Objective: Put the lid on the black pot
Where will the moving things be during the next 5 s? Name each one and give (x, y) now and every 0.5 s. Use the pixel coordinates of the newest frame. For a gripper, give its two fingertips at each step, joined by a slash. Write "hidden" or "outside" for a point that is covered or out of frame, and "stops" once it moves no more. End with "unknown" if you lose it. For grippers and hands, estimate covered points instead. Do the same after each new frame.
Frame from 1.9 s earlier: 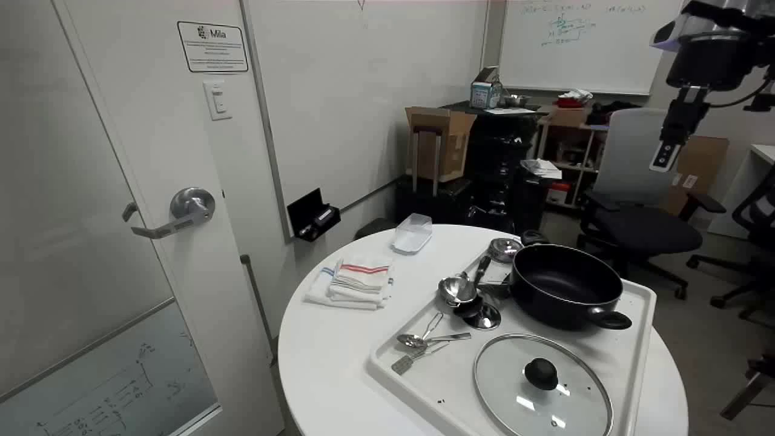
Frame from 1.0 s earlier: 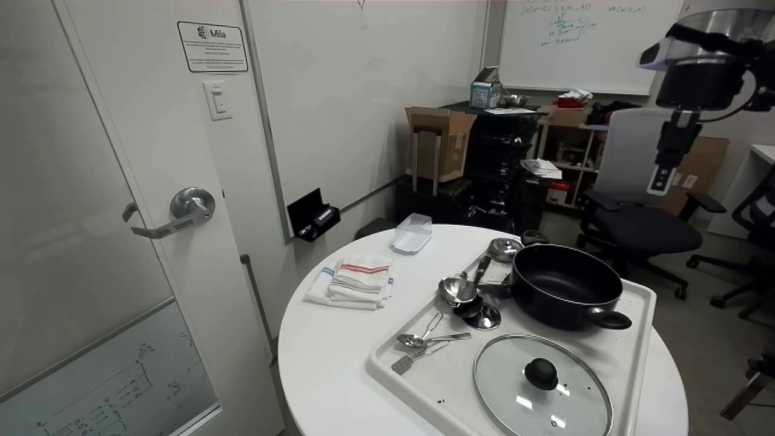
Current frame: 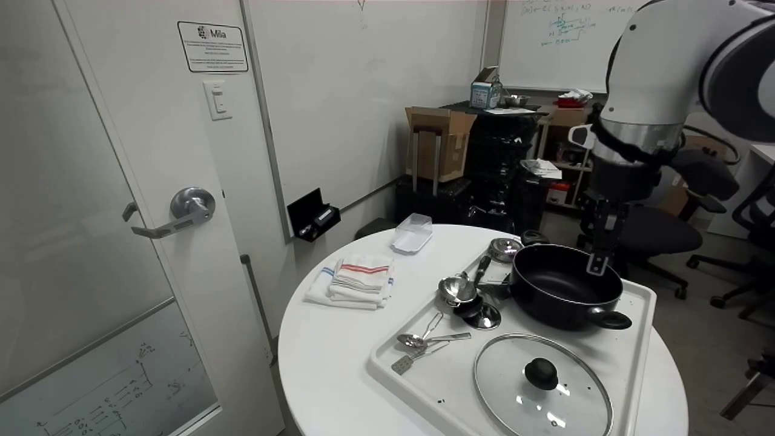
glass lid with black knob: (542, 388) (542, 388) (542, 388) (542, 388) (542, 388) (542, 388) (541, 389) (537, 387) (533, 368) (529, 332) (532, 300)
gripper: (598, 244)/(592, 270) (578, 278)/(573, 310) (561, 306)/(554, 340) (557, 331)/(551, 366) (550, 345)/(545, 382) (544, 356)/(540, 385) (542, 362)/(538, 382) (538, 362)/(535, 382) (534, 340)/(531, 360) (528, 305)/(521, 321) (538, 276)/(527, 288)

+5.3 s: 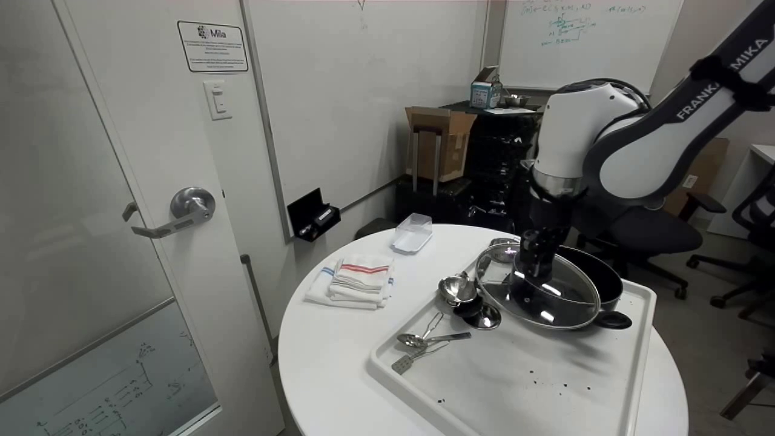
glass lid with black knob: (538, 285) (539, 279) (540, 274) (545, 270) (550, 266) (555, 263) (561, 266) (566, 268) stops
gripper: (544, 265)/(531, 274) (550, 258)/(535, 265) (550, 258)/(533, 263) (554, 254)/(537, 258) (560, 254)/(542, 258) (564, 247)/(546, 250) (571, 247)/(553, 250) (578, 254)/(559, 256) stops

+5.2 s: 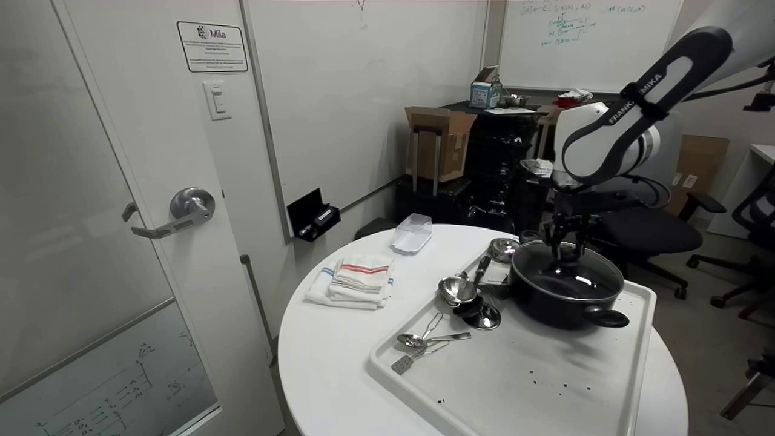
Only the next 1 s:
gripper: (577, 256)/(559, 259) (572, 258)/(553, 259) (574, 253)/(541, 256)

